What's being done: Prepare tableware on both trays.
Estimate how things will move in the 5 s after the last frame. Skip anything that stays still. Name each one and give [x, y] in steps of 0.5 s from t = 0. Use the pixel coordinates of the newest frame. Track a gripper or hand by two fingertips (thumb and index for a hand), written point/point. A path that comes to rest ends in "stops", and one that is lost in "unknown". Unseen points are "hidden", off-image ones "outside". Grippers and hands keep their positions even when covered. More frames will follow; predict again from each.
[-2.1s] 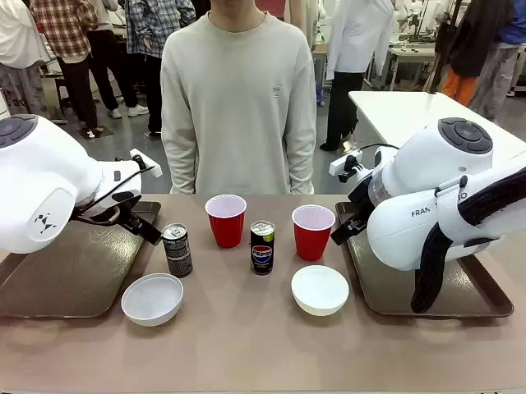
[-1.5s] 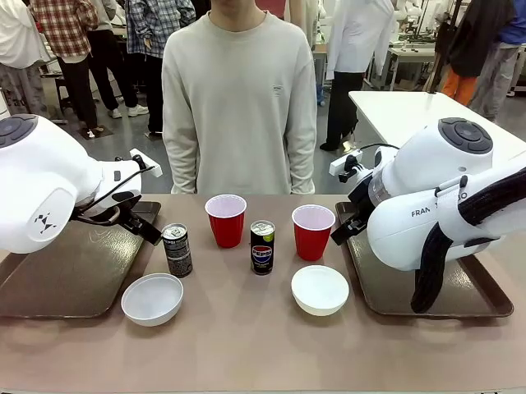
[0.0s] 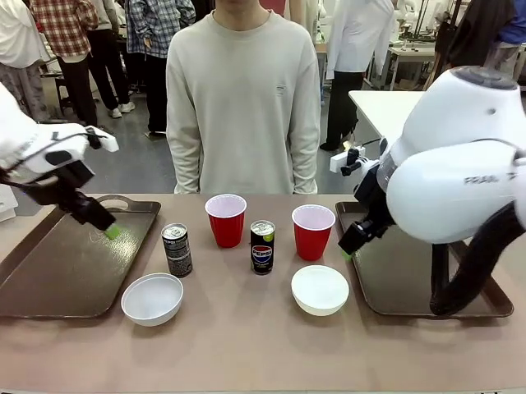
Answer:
red plastic cup: [226, 221] [226, 221] [226, 221] [226, 221] [226, 221] [226, 221] [226, 221] [226, 221] [226, 221] [232, 174] [237, 126]
hand on the right: outside outside outside outside outside outside outside [279, 193]/[288, 204] [247, 198]/[256, 213] [251, 162]/[243, 179] [255, 126]/[230, 144]
robot's left gripper: [112, 236]/[86, 222] [91, 238]/[66, 225] [92, 264]/[69, 255] [60, 222]/[43, 236] outside outside outside outside outside outside [27, 222]/outside
robot's right gripper: [376, 240]/[346, 259] [389, 245]/[358, 265] [406, 262]/[373, 273] [420, 248]/[403, 232] [456, 272]/[449, 247] [469, 278]/[463, 250] stops

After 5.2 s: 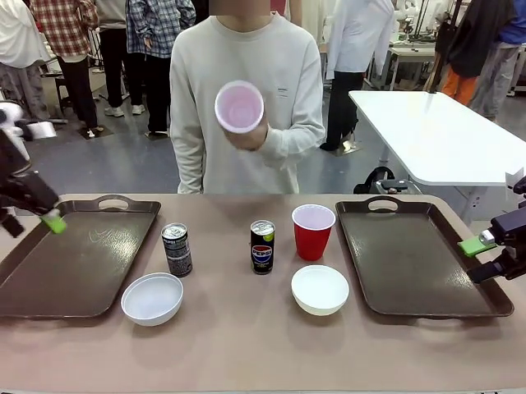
red plastic cup: [239, 108] [272, 113] [318, 133] [414, 214] stops
black soda can with white print: [177, 250] [177, 250] [177, 250] [177, 250] [177, 250] [177, 250] [177, 250] [177, 250] [177, 250] [177, 250] [154, 239]
white bowl: [152, 300] [152, 300] [152, 300] [152, 300] [155, 301] [158, 303] [162, 304] [158, 301] [132, 273] [99, 256] [63, 267]
hand on the left: outside outside outside outside outside outside outside outside outside [196, 205]/[181, 218] [173, 235]/[140, 248]
hand on the right: [256, 112]/[225, 130] [281, 109]/[266, 127] [316, 124]/[321, 139] [393, 211]/[432, 215] outside outside outside outside outside outside outside
robot's left gripper: [63, 231]/[25, 234] [131, 250]/[93, 242] [131, 251]/[93, 244] [156, 278]/[121, 266] [155, 291]/[125, 279] [155, 297]/[139, 291] [147, 298]/[146, 297] [139, 297]/[138, 297] [115, 268]/[114, 268] [74, 249]/[72, 249] [41, 270]/[39, 270]

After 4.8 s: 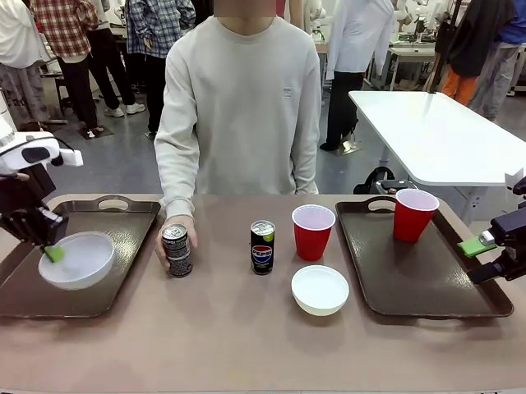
black soda can with white print: [177, 250] [121, 222] [84, 215] [76, 215] stops
white bowl: [76, 260] [44, 278] [44, 272] [59, 264] [76, 268] [82, 269] stops
hand on the left: [196, 245]/[164, 259] [139, 221]/[105, 230] [101, 217]/[70, 222] [92, 217]/[63, 220] outside outside outside outside outside outside outside
robot's left gripper: [58, 257]/[56, 257] [17, 271]/[16, 271] [16, 273]/[15, 272] [43, 249]/[41, 249] [59, 274]/[57, 274] [72, 270]/[50, 273] [73, 260]/[41, 262] [64, 246]/[25, 245] [61, 226]/[21, 230] [27, 210]/[18, 228] outside/[9, 278]
robot's right gripper: [471, 279]/[463, 252] [471, 279]/[463, 252] [471, 279]/[463, 252] [471, 279]/[463, 252] [471, 279]/[463, 252] [471, 279]/[463, 252] [471, 279]/[463, 252] [471, 279]/[463, 252] [471, 279]/[463, 252] [472, 278]/[459, 253] [442, 257]/[402, 244]

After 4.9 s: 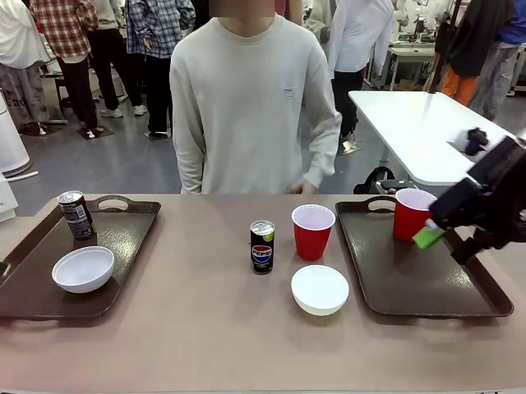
black Pepsi can: [262, 247] [262, 247] [262, 247] [244, 190] [233, 103] [266, 146] [377, 211] [379, 224] [379, 224] hidden hidden
hand on the right: [290, 192]/[299, 201] [256, 199]/[270, 207] [247, 245]/[265, 253] [242, 179]/[234, 201] [243, 93]/[217, 105] [263, 131]/[251, 138] [362, 213]/[388, 213] [364, 231]/[396, 224] [330, 186]/[341, 190] outside outside
robot's left gripper: outside/[6, 272] [1, 256]/[19, 271] [0, 250]/[17, 264] stops
robot's right gripper: [453, 260]/[417, 245] [418, 262]/[372, 252] [431, 255]/[383, 248] [429, 246]/[382, 239] [406, 237]/[359, 237] [386, 259]/[342, 262] [412, 271]/[360, 276] [437, 278]/[382, 281] [424, 277]/[371, 279] [390, 274]/[345, 275] [372, 275]/[329, 276]

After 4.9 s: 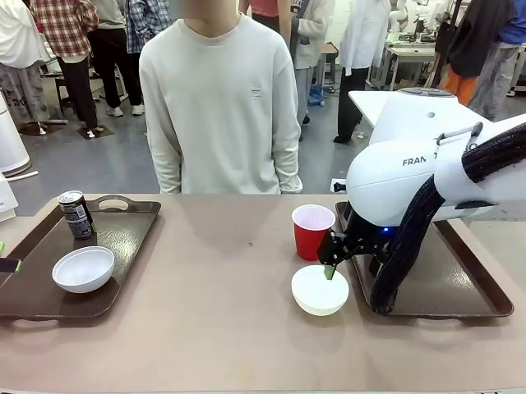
red plastic cup: [313, 231] [313, 231] [313, 231] [313, 231] [313, 231] [274, 159] [240, 102] [227, 88] [173, 144] [113, 211] [113, 215]
hand on the left: outside outside outside [235, 178]/[234, 191] [285, 208]/[289, 229] [261, 163]/[282, 182] [224, 115]/[258, 123] [211, 104]/[249, 108] [176, 141]/[168, 170] [136, 210]/[105, 212] [134, 194]/[114, 186]
robot's right gripper: [371, 275]/[329, 277] [372, 274]/[330, 276] [358, 278]/[316, 281] [356, 277]/[315, 281] [345, 275]/[321, 277] [376, 292]/[354, 295] [385, 300]/[362, 304] [381, 299]/[359, 302] [358, 286]/[338, 287] [352, 280]/[333, 281] [355, 280]/[336, 281]

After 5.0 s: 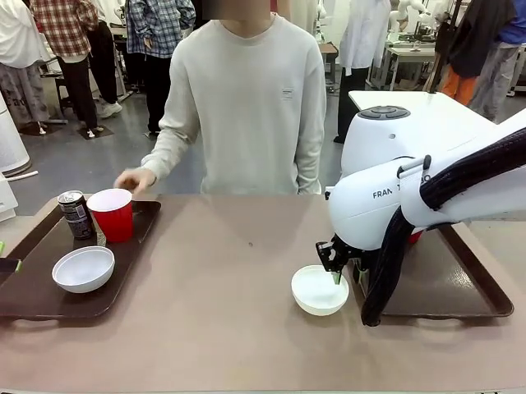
white bowl: [320, 290] [323, 287] [322, 278] [348, 273] [388, 268] [404, 267] [396, 275] [392, 278] stops
robot's right gripper: [355, 280]/[336, 281] [349, 286]/[341, 287] [345, 274]/[343, 274] [372, 264]/[370, 264] [419, 255]/[418, 255] [426, 256]/[425, 256] [423, 265]/[403, 270] [420, 258]/[402, 265] [452, 255]/[416, 263] [480, 247]/[434, 249] [479, 249]/[434, 251]

